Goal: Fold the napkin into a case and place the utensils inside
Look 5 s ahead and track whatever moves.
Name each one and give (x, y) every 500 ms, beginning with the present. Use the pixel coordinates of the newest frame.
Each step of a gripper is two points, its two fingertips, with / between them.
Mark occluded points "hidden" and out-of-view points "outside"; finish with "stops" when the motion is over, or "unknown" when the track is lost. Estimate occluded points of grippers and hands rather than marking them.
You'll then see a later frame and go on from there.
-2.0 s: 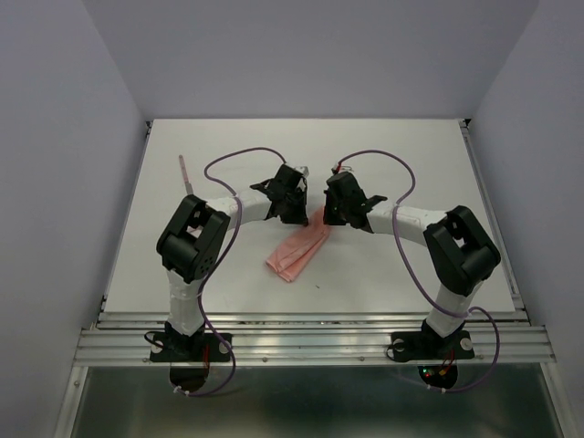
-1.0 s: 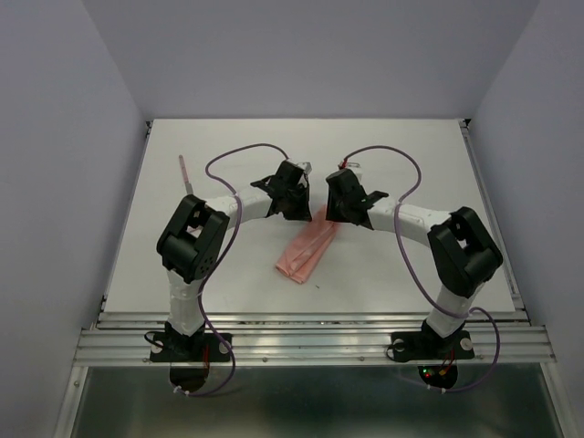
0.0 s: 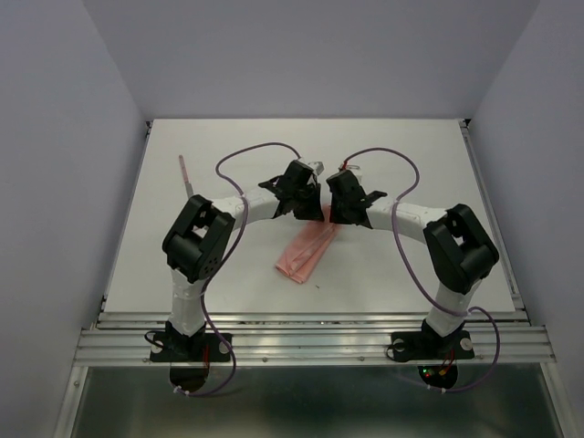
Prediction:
robot's left gripper: (323, 219)/(323, 219) (329, 220)/(329, 220) (334, 220)/(334, 220) (338, 216)/(338, 216) (337, 219)/(337, 219) (334, 214)/(334, 214) (325, 217)/(325, 217) (330, 224)/(330, 224) (327, 223)/(327, 223) (306, 215)/(306, 215) (290, 235)/(290, 235)
robot's right gripper: (334, 216)/(338, 216) (336, 216)/(336, 216) (336, 216)/(336, 216) (337, 214)/(337, 214) (337, 214)/(337, 214) (337, 214)/(337, 214) (337, 214)/(337, 214) (336, 215)/(336, 215) (336, 216)/(336, 216) (331, 210)/(347, 211) (344, 242)/(344, 242)

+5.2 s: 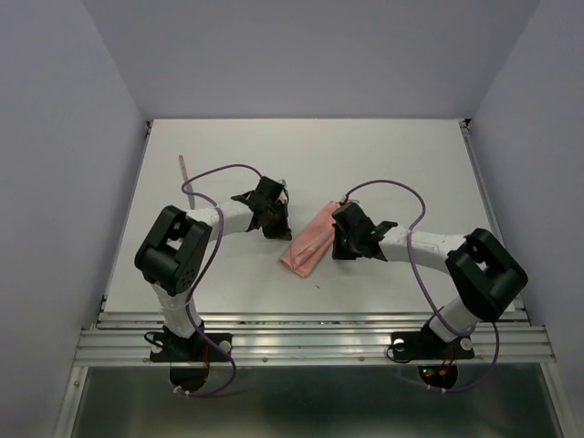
robot's left gripper: (291, 238)/(291, 238) (297, 235)/(297, 235) (295, 225)/(300, 226) (301, 234)/(315, 239) (305, 243)/(315, 248) (309, 248)/(309, 248) (310, 246)/(310, 246) (318, 242)/(318, 242) (322, 243)/(322, 243) (318, 244)/(323, 246) (314, 235)/(324, 239)
robot's right gripper: (334, 254)/(334, 254) (320, 239)/(320, 239) (347, 239)/(347, 239) (348, 237)/(353, 239) (348, 237)/(353, 238) (331, 242)/(337, 244) (320, 245)/(324, 247) (321, 248)/(321, 248) (321, 249)/(321, 249) (320, 249)/(321, 249) (326, 241)/(342, 247)

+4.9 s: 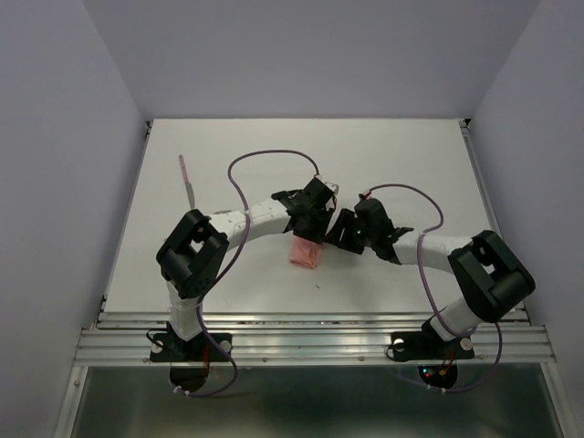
robot's left gripper: (312, 238)/(322, 242) (307, 224)/(330, 232) (307, 233)/(330, 242) (315, 235)/(328, 240) (316, 234)/(325, 238) (318, 232)/(331, 237) (319, 235)/(330, 239) (317, 231)/(327, 236) (314, 231)/(327, 236) (318, 234)/(322, 236) (325, 236)/(325, 236)
robot's right gripper: (323, 241)/(336, 246) (364, 233)/(381, 242) (370, 235)/(388, 243) (370, 235)/(388, 243) (370, 236)/(387, 244) (370, 236)/(386, 244) (370, 237)/(386, 244) (370, 237)/(386, 244) (370, 237)/(386, 244) (370, 237)/(387, 244) (374, 234)/(390, 242)

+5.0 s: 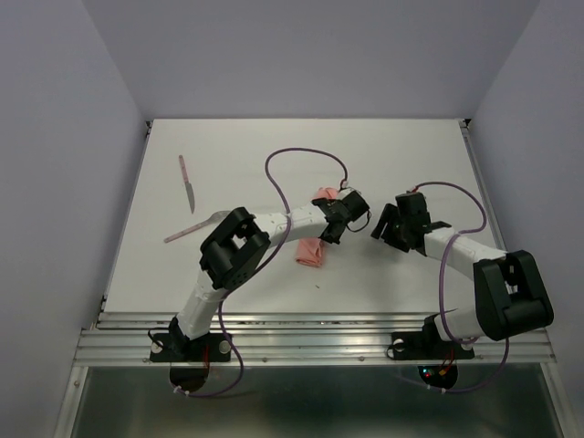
pink cloth napkin: (318, 227) (349, 237) (369, 236) (364, 228) (357, 224) (348, 217) (348, 217) (348, 219) (347, 222) stops
robot's left gripper: (325, 236)/(325, 236) (352, 243)/(352, 243) (376, 238)/(376, 238) (364, 226)/(364, 226) (352, 219)/(355, 220) (321, 207)/(329, 207) (324, 221)/(324, 221) (325, 236)/(325, 236) (323, 235)/(323, 235) (302, 204)/(315, 206) (216, 198)/(236, 190)
robot's right gripper: (374, 234)/(390, 242) (414, 222)/(427, 235) (416, 219)/(430, 234) (416, 217)/(431, 232) (415, 217)/(430, 232) (391, 211)/(406, 221) (376, 191)/(377, 192) (370, 190)/(371, 191) (374, 198)/(375, 199) (388, 179)/(401, 187) (391, 209)/(406, 217)

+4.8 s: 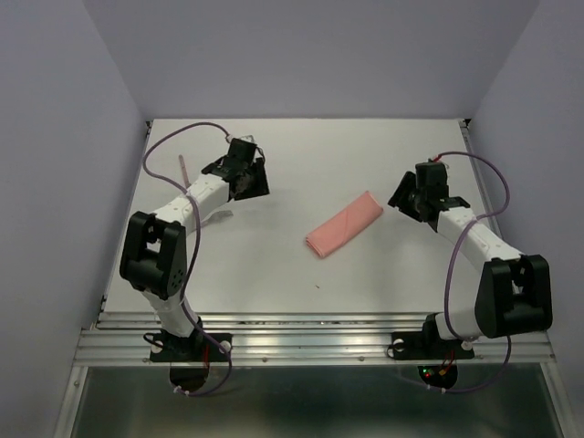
pink-handled knife: (186, 183) (186, 183) (186, 183) (187, 183) (194, 180) (240, 160) (286, 195) (310, 223) (316, 232) (317, 236) (323, 232)
robot's left gripper: (252, 195)/(267, 192) (193, 202)/(213, 189) (174, 180)/(191, 170) (180, 180)/(193, 176) (191, 174)/(193, 174) (222, 148)/(224, 148) (275, 185)/(277, 185) (315, 214)/(317, 216) (324, 228)/(326, 230) (323, 234)/(325, 235) (331, 228)/(332, 230)
robot's right gripper: (391, 201)/(406, 209) (387, 210)/(402, 218) (378, 210)/(392, 219) (376, 201)/(389, 209) (380, 198)/(393, 206) (387, 196)/(400, 205) (388, 200)/(402, 209) (384, 205)/(394, 211) (376, 196)/(381, 199) (371, 195)/(375, 198) (361, 197)/(366, 199)

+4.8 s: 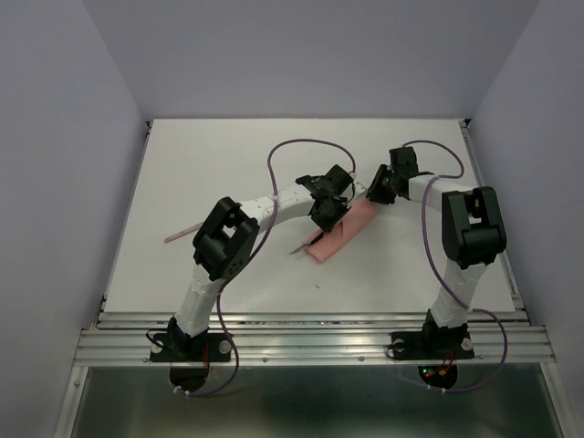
pink cloth napkin: (342, 229) (339, 232) (337, 233) (335, 232) (334, 232) stops
robot's left gripper: (328, 230)/(330, 231) (336, 224)/(337, 225) (333, 224)/(334, 225) (334, 221)/(336, 223) (332, 220)/(334, 221) (332, 219)/(334, 220) (328, 217)/(336, 221) (314, 210)/(326, 216) (215, 207)/(235, 201) (186, 226)/(200, 204) (195, 233)/(204, 213)

